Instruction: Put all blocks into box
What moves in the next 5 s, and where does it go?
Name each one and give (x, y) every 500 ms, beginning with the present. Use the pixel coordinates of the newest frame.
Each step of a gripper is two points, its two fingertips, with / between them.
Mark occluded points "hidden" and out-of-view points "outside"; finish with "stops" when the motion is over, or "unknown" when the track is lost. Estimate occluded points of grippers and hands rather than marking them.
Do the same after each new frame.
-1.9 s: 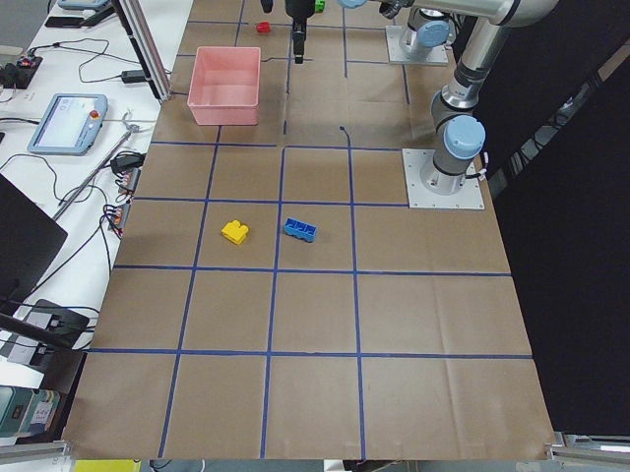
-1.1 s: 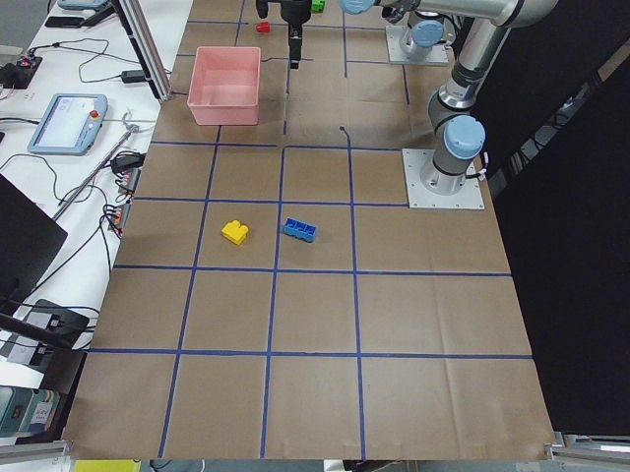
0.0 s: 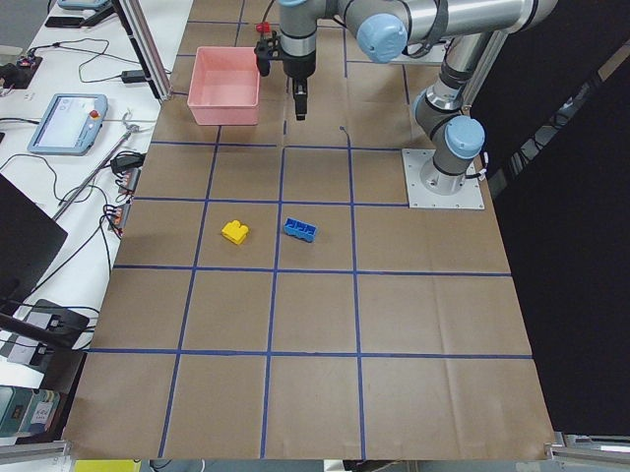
blue block: (300, 230) (300, 230) (300, 230) (300, 230) (300, 231) (298, 227) (276, 184) (253, 141) (231, 98) (227, 96) (224, 97)
robot's left gripper: (301, 135)/(301, 109) (290, 177)/(298, 151) (276, 215)/(290, 191) (287, 234)/(300, 211) (296, 241)/(307, 220) (299, 235)/(303, 226) (284, 210)/(288, 201) (258, 157)/(260, 149) (231, 102)/(233, 94) (222, 88)/(224, 80) (217, 101)/(221, 83)
robot's right gripper: outside outside (314, 6)/outside (318, 7)/outside (320, 8)/outside (322, 10)/(323, 2) (319, 5)/outside outside outside outside outside

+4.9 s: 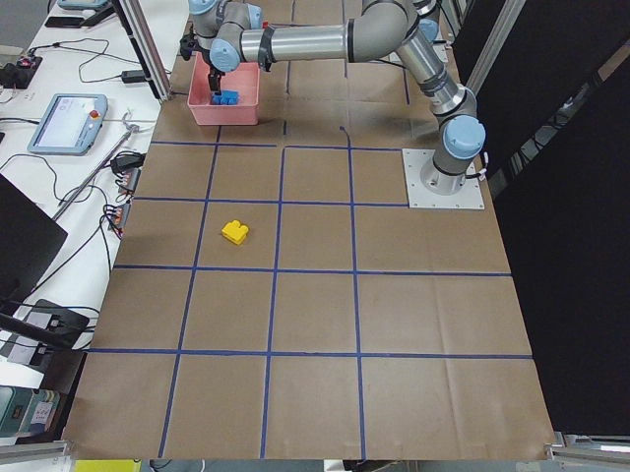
yellow block: (234, 232) (234, 232) (234, 232) (235, 232) (235, 232) (236, 232) (238, 231) (236, 204) (233, 166) (229, 124) (222, 83)
green block: hidden (252, 6) (249, 20) (244, 42) (238, 65) (234, 73) (231, 77) hidden hidden hidden (229, 78)
robot's left gripper: (220, 96)/(223, 79) (213, 141)/(218, 121) (217, 193)/(229, 171) (220, 227)/(239, 208) (227, 238)/(246, 220) (230, 240)/(247, 223) (234, 238)/(246, 226) (235, 228)/(246, 215) (235, 178)/(242, 164) (225, 116)/(227, 102) (227, 90)/(227, 76)
robot's right gripper: outside (254, 9)/outside (251, 25)/(256, 15) (249, 56)/(255, 46) (243, 79)/(249, 69) (234, 59)/(241, 46) (236, 29)/(240, 15) (251, 16)/(250, 4) (258, 28)/(253, 17) (260, 34)/(254, 24) (263, 36)/(259, 26)

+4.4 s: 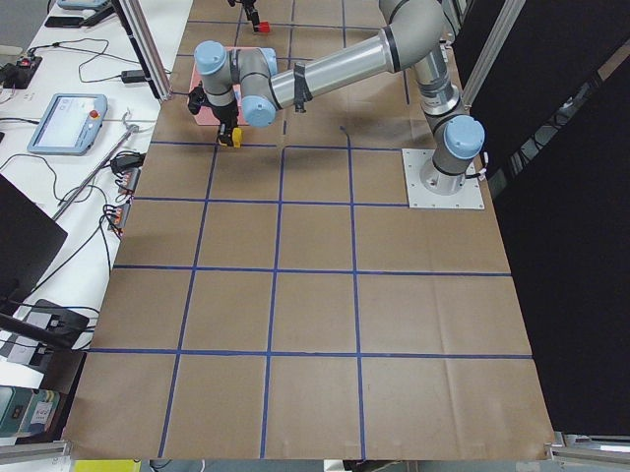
yellow block: (230, 137) (223, 85) hidden hidden hidden hidden hidden hidden hidden hidden hidden
red block: (263, 28) hidden hidden hidden hidden (241, 24) (238, 47) (243, 66) (251, 80) stops
robot's left gripper: (229, 130)/(232, 116) (225, 91)/(225, 77) (231, 86)/(232, 66) (248, 79)/(250, 58) (280, 81)/(281, 59) (285, 70)/(287, 48) (291, 68)/(293, 46) stops
robot's right gripper: (259, 34)/(253, 24) (262, 35)/(258, 25) (263, 35)/(261, 28) (261, 30)/(260, 25) (249, 15)/(249, 10) (239, 22)/(240, 17) (236, 56)/(238, 51) (233, 69)/(236, 63) (233, 57)/(238, 44) (254, 19)/(257, 7) outside

